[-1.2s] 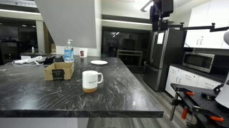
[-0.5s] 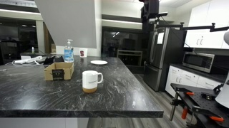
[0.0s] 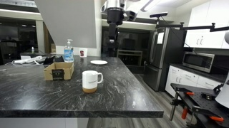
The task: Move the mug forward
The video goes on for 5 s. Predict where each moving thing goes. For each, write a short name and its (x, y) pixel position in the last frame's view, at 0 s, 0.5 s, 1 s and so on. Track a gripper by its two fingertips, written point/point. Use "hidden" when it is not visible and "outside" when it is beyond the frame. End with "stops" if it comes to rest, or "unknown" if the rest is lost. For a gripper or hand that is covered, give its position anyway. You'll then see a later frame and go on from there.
white mug with cork base: (91, 81) (91, 81) (91, 81) (91, 81) (90, 79) (90, 77) (98, 73) (107, 71) (116, 74) (124, 77) (124, 78)
gripper: (114, 47)/(112, 48) (99, 60)/(93, 62) (91, 69)/(86, 73) (89, 75)/(83, 81) (86, 80)/(84, 83) (86, 77)/(86, 78) (93, 67)/(93, 67) (104, 69)/(104, 70) (116, 72)/(115, 73) (122, 74)/(122, 75) (125, 77)/(124, 78)

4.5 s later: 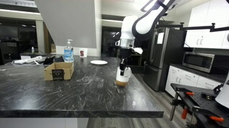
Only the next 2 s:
gripper: (122, 74)/(122, 75) (124, 77)/(124, 78) (125, 77)/(124, 78) (128, 66)/(126, 69) (133, 54)/(131, 56)

